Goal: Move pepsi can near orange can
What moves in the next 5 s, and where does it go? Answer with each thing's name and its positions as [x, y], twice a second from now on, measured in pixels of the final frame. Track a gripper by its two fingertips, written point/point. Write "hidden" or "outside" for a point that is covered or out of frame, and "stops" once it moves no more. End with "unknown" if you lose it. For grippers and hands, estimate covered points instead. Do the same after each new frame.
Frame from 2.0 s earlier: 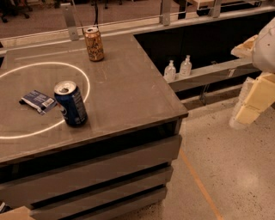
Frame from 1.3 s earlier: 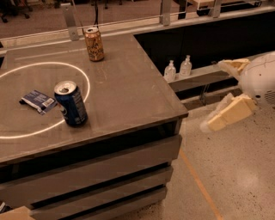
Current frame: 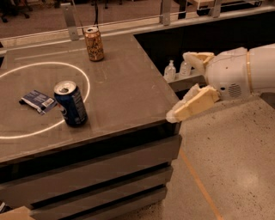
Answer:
blue pepsi can: [71, 104] [71, 104] [71, 104] [71, 104] [71, 104] [71, 104] [71, 104] [79, 96] [86, 87] [95, 79] [104, 73]
robot gripper: [169, 119]/[185, 56] [150, 122]/[168, 62] [130, 126]/[150, 67] [111, 129]/[132, 73] [93, 130]/[114, 75] [76, 128]/[96, 78] [60, 124]/[77, 82] [67, 111]/[83, 77] [74, 97]/[89, 72] [82, 86]/[96, 66] [91, 79]/[105, 60]

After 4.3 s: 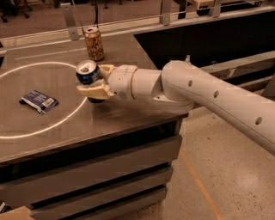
blue pepsi can: [92, 82] [101, 75] [107, 71] [120, 60] [131, 50] [132, 44] [133, 39] [130, 38] [125, 39] [122, 42] [119, 42]
robot gripper: [79, 89]/[93, 69] [88, 82]/[102, 62] [94, 77]/[109, 58] [108, 64]/[123, 48] [119, 53]/[134, 39] [120, 46]/[135, 35] [122, 40]/[135, 31] [119, 39]/[132, 30] [115, 40]/[128, 31] [112, 42]/[124, 33] [109, 42]/[121, 34]

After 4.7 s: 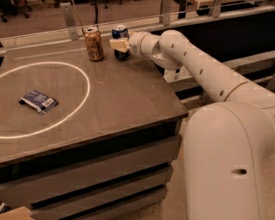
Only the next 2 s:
blue pepsi can: [121, 43] [118, 42] [115, 42] stops
robot gripper: [111, 42]/[123, 34] [108, 42]/[120, 34] [105, 42]/[117, 33] [104, 46]/[123, 31] [103, 49]/[129, 28]

